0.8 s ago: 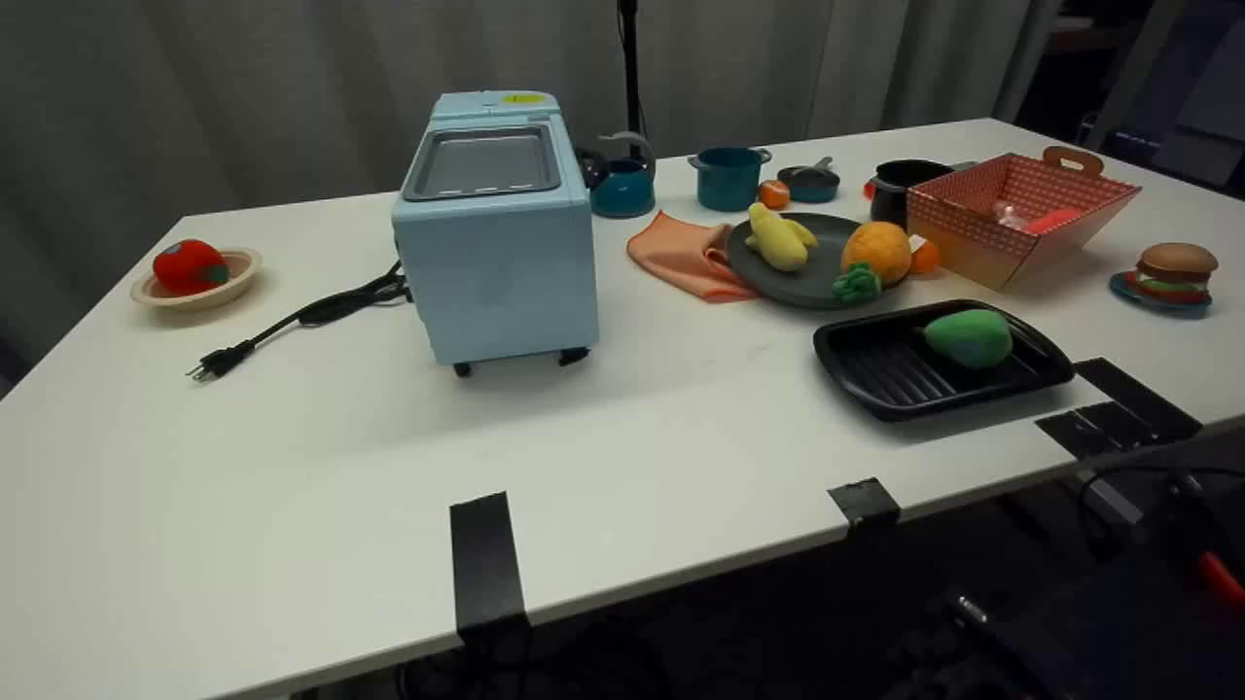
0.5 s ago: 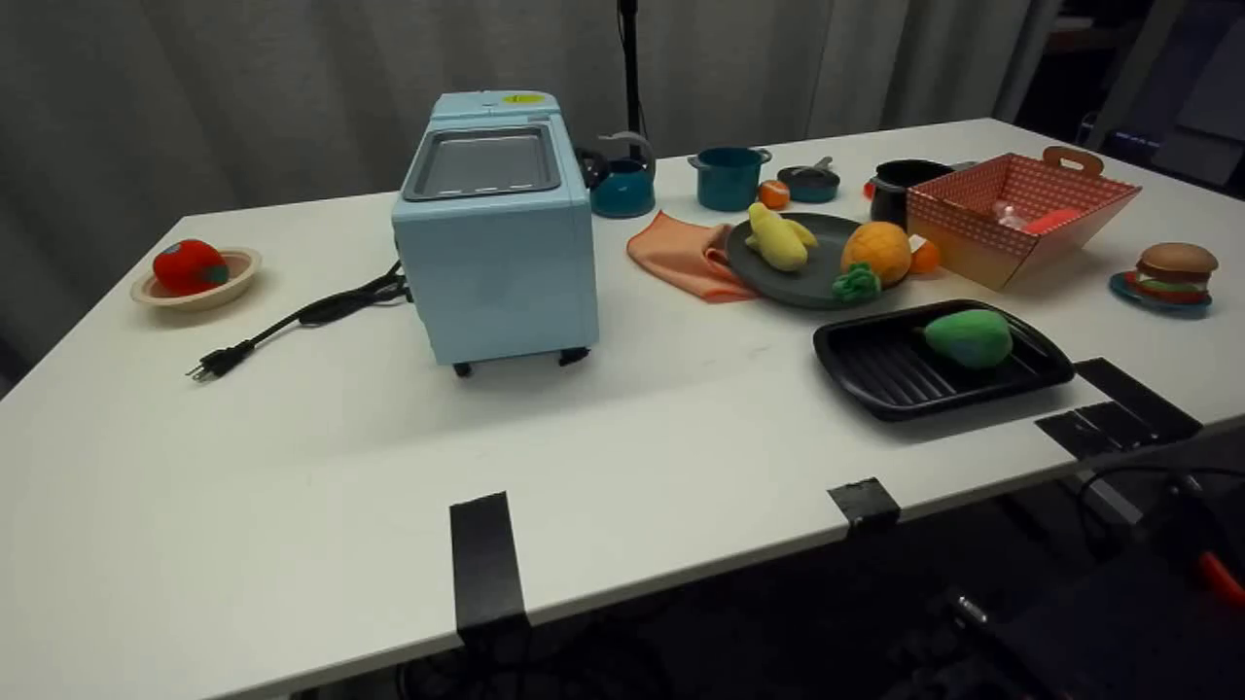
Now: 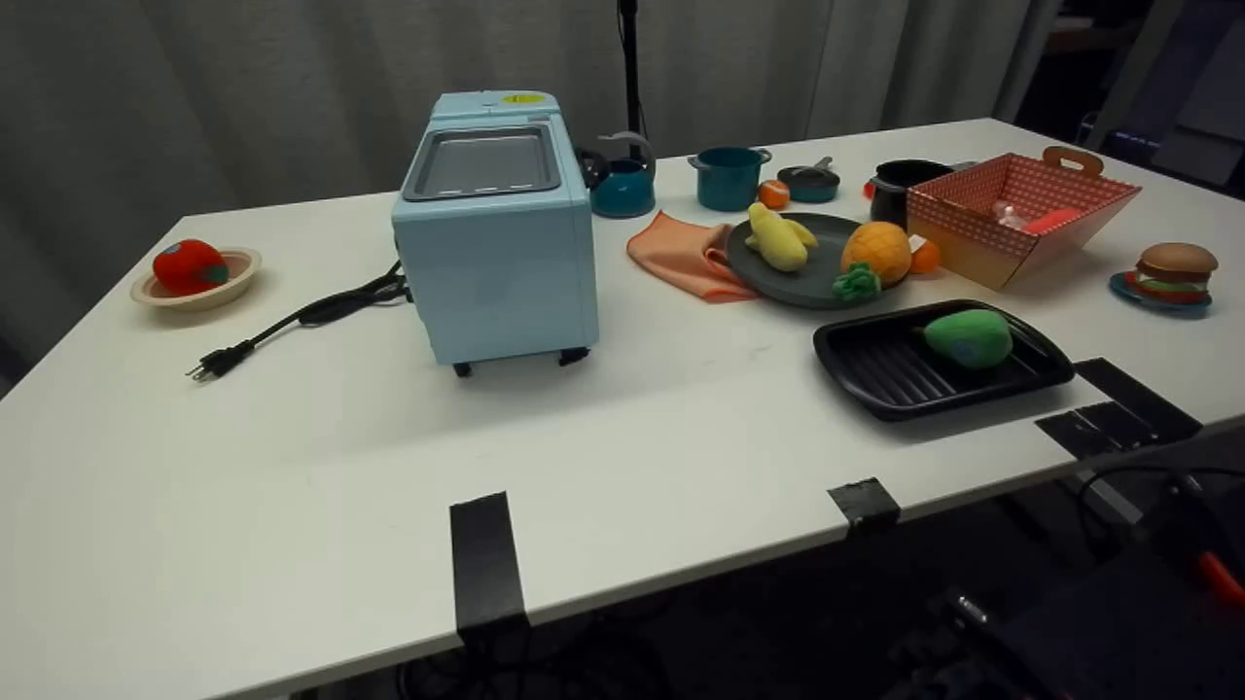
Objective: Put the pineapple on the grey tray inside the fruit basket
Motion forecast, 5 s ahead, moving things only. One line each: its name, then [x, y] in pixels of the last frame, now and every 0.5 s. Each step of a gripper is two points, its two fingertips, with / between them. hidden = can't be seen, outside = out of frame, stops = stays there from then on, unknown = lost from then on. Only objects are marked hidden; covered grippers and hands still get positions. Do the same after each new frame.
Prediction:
plush pineapple: [873, 261] [873, 261] [873, 261] [873, 261] [873, 261] [877, 262] [870, 228] [861, 184] [895, 138] [950, 91] [983, 92]
black robot gripper: outside outside outside [837, 168]/[899, 161] [827, 230]/[885, 219] [849, 258]/[898, 240] [857, 223]/[894, 208] [861, 174]/[886, 164] [900, 126]/[923, 119] [957, 78]/[984, 72] [979, 77]/[1029, 67]

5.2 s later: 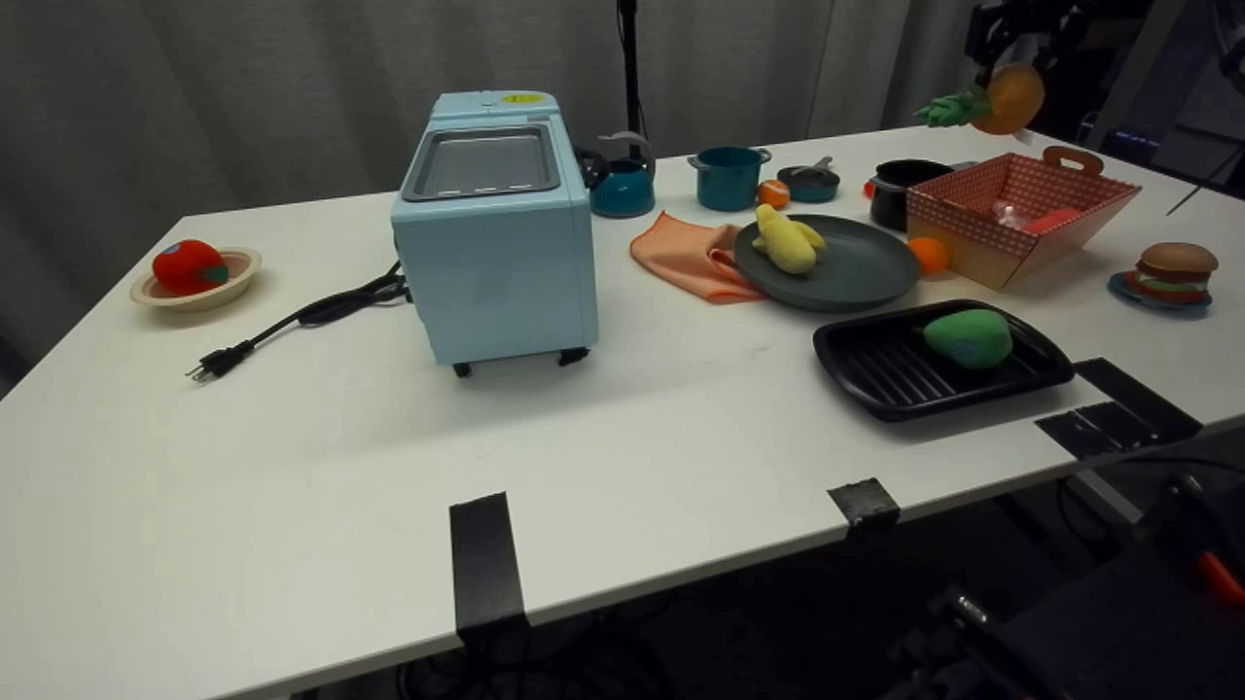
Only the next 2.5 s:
plush pineapple: [992, 101] [1038, 199] stops
black robot gripper: [980, 86]/[1045, 74] [982, 68]/[1062, 57] [1012, 41]/[1091, 29] [1019, 29]/[1099, 18] stops

